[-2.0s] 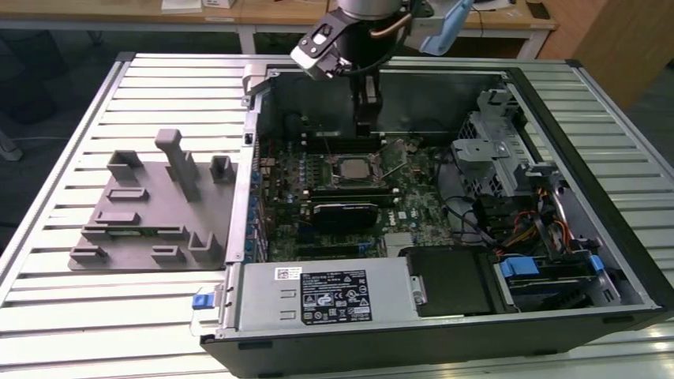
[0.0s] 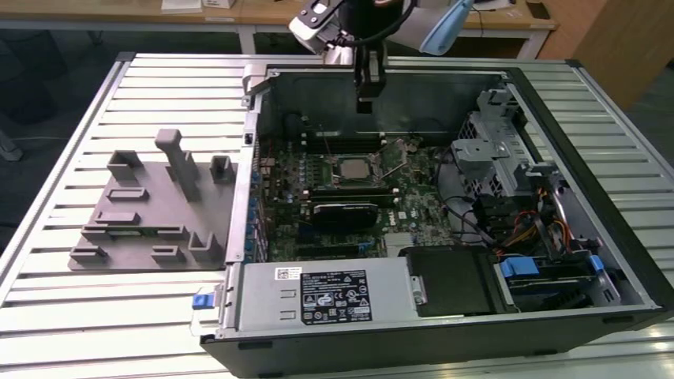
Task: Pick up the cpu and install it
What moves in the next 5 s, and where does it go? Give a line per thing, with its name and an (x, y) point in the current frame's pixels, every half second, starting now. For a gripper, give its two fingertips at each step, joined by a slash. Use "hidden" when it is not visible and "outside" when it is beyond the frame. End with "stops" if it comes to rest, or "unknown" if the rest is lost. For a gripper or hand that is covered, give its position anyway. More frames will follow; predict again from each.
gripper: (361, 119)/(361, 119) (361, 124)/(361, 124) (360, 129)/(360, 129) (360, 133)/(360, 132) (359, 135)/(359, 134) (359, 137)/(359, 137) (359, 138)/(359, 137) (359, 138)/(359, 138) (360, 138)/(360, 138) (362, 138)/(362, 138) (366, 138)/(365, 138)

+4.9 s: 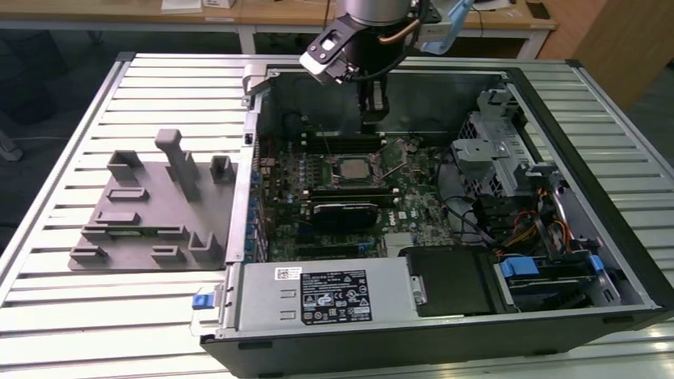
gripper: (365, 138)/(365, 138) (368, 138)/(368, 138) (372, 138)/(372, 138) (375, 138)/(374, 138) (378, 138)/(378, 138) (381, 138)/(381, 138) (384, 138)/(384, 138) (387, 138)/(387, 138) (390, 138)/(390, 138) (395, 138)/(394, 138) (400, 138)/(400, 138)

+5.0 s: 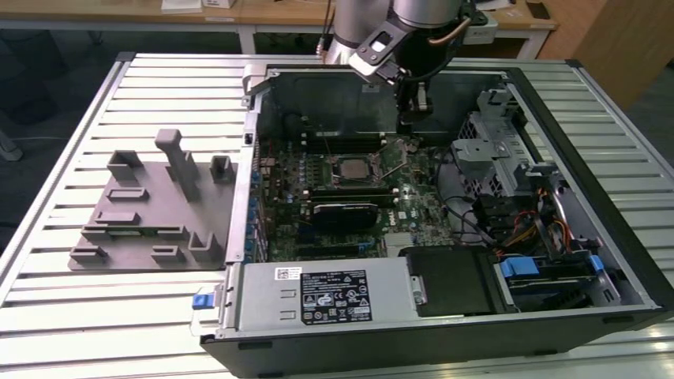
gripper: (400, 138)/(400, 138) (406, 140)/(406, 140) (409, 144)/(409, 144) (411, 148)/(411, 147) (414, 151)/(414, 150) (414, 154)/(414, 154) (414, 155)/(414, 155) (413, 157)/(413, 157) (411, 159)/(411, 158) (406, 158)/(406, 158) (399, 158)/(399, 158)

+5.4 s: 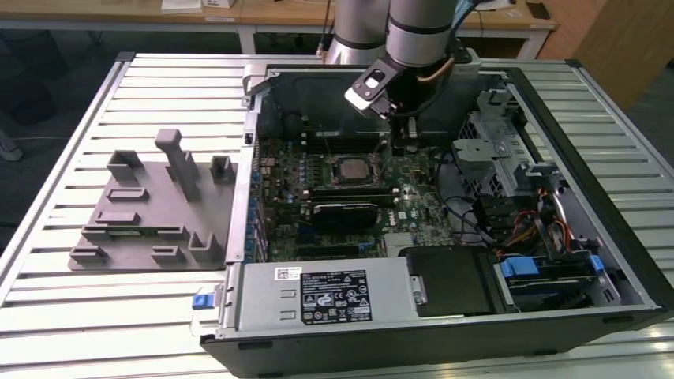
metal CPU socket retention plate: (383, 155) (377, 155) (369, 158) (358, 167) stops
gripper: (391, 158)/(391, 158) (383, 159)/(383, 158) (378, 159)/(378, 158) (378, 159)/(378, 158) (375, 159)/(375, 159) (373, 160)/(373, 159) (366, 162)/(366, 162) (361, 164)/(361, 164) (354, 165)/(354, 165) stops

